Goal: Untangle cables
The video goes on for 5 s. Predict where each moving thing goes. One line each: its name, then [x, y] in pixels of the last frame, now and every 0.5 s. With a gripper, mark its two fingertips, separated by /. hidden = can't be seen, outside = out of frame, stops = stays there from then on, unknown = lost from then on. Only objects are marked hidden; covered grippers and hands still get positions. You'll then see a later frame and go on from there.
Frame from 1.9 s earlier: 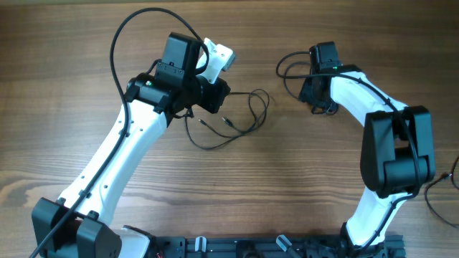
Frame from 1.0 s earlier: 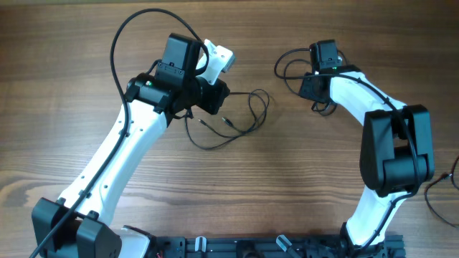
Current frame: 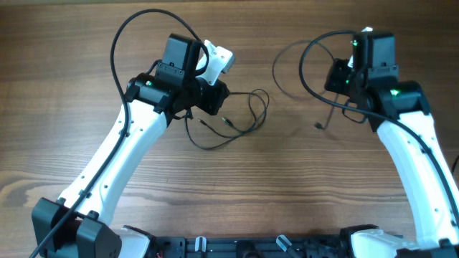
black cable: [316, 80] [361, 54] [446, 59] [454, 61] [458, 76] [458, 78] [458, 79] hidden [458, 79] stops
robot's left gripper: [224, 91]/[228, 93] [223, 92]/[227, 94] [224, 92]/[228, 94] [222, 98]/[226, 100] [224, 97]/[228, 99] [224, 95]/[229, 98] [219, 86]/[225, 89] [159, 67]/[175, 66] [141, 78]/[178, 76] [141, 83]/[178, 85] [141, 84]/[178, 90]
robot's right gripper: [340, 72]/[342, 72] [405, 41]/[406, 42] outside outside outside outside outside [370, 57]/[410, 71] [283, 71]/[323, 66] [240, 104]/[277, 99] [249, 117]/[283, 119]

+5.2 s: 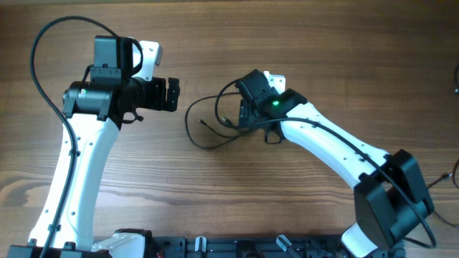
black cable: [232, 119] [232, 119] [232, 119] [228, 120] [227, 120] [225, 119] [224, 117] [224, 119] [227, 123] [246, 109] [296, 104]
robot's left gripper: [141, 85]/[178, 91] [141, 85]/[178, 91] [141, 86]/[178, 92] [141, 87]/[178, 93] [141, 87]/[178, 93] [141, 87]/[178, 93] [141, 89]/[178, 96] [141, 89]/[178, 95] [141, 89]/[178, 95] [144, 89]/[180, 96] [153, 88]/[188, 95]
robot's right gripper: [249, 113]/[283, 116] [240, 117]/[273, 114] [233, 123]/[264, 115] [231, 134]/[258, 123] [244, 129]/[244, 129] [229, 129]/[251, 120] [227, 122]/[250, 112] [234, 125]/[257, 115] [244, 121]/[244, 121] [257, 104]/[257, 104] [306, 97]/[307, 97]

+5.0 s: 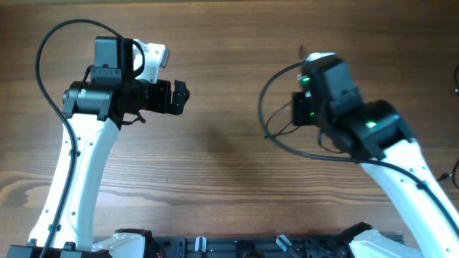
black cable: [296, 104] [352, 96] [346, 129] [345, 130] [345, 130] [345, 130] [345, 130] [344, 129] [340, 123] [342, 123] [357, 106]
robot's left gripper: [153, 88]/[188, 95] [163, 89]/[197, 97] [172, 90]/[205, 100] [175, 91]/[208, 102] [172, 90]/[206, 101] [172, 91]/[206, 101] [172, 91]/[206, 102] [171, 93]/[205, 103] [170, 93]/[204, 103] [172, 96]/[205, 106] [172, 99]/[206, 109]
robot's right gripper: [306, 97]/[307, 97] [372, 68]/[374, 69] [382, 71]/[383, 72] [346, 96]/[361, 104] [340, 119]/[354, 129] [343, 125]/[358, 137] [342, 127]/[356, 139] [346, 132]/[348, 134] [335, 119]/[335, 119] [358, 108]/[358, 108] [382, 85]/[382, 85]

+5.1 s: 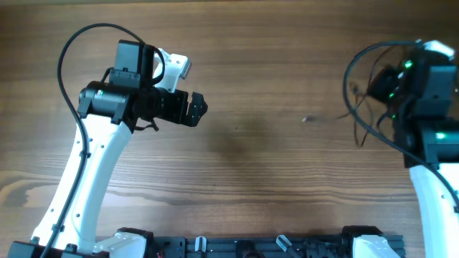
black cable: [360, 102] [433, 63] [439, 41] [442, 42] [443, 49] [437, 54] [435, 54] hidden hidden hidden [435, 54]
robot's left gripper: [173, 99]/[206, 109] [176, 94]/[209, 104] [177, 94]/[210, 102] [189, 96]/[222, 105] [192, 96]/[225, 106] [191, 93]/[224, 105] [173, 63]/[211, 76] [123, 55]/[171, 60] [138, 54]/[182, 55] [155, 50]/[195, 52] [163, 57]/[200, 60]
robot's right gripper: [396, 70]/[397, 70] outside outside outside outside [454, 3]/outside outside [391, 20]/[438, 34] [340, 51]/[388, 57] [319, 43]/[362, 49] [308, 77]/[345, 81]

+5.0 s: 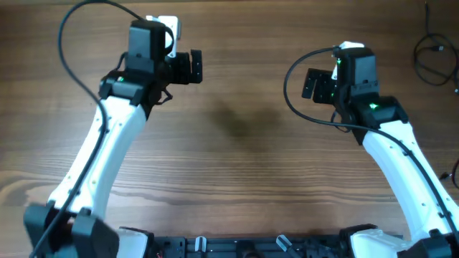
robot's left gripper: [163, 57]/[200, 60] [171, 75]/[206, 79] [166, 76]/[202, 81] [167, 74]/[202, 80] [167, 72]/[203, 77] [169, 75]/[204, 80] [170, 72]/[205, 76] [169, 74]/[205, 77] [169, 74]/[205, 77] [169, 74]/[205, 77] [165, 76]/[201, 76]
robot's right gripper: [308, 77]/[345, 81] [293, 80]/[327, 80] [294, 79]/[329, 79] [294, 79]/[329, 79] [295, 83]/[329, 83] [301, 76]/[337, 76] stops

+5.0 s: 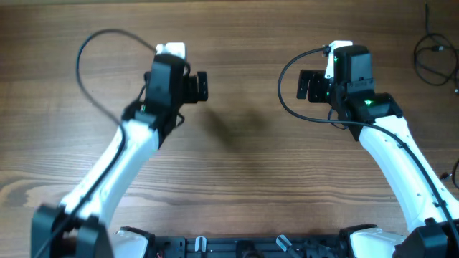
robot's left gripper: [165, 76]/[201, 76] [131, 123]/[167, 117] [129, 140]/[163, 133] [125, 139]/[160, 134] [116, 141]/[150, 132] [110, 142]/[143, 132] [109, 140]/[146, 133] stops
robot's right gripper: [301, 78]/[337, 78] [301, 78]/[337, 78] [301, 78]/[337, 78] [301, 78]/[337, 78] [301, 78]/[337, 78] [301, 78]/[337, 78] [301, 78]/[337, 78] [301, 78]/[337, 78] [301, 78]/[337, 78] [301, 78]/[337, 78] [318, 74]/[358, 77]

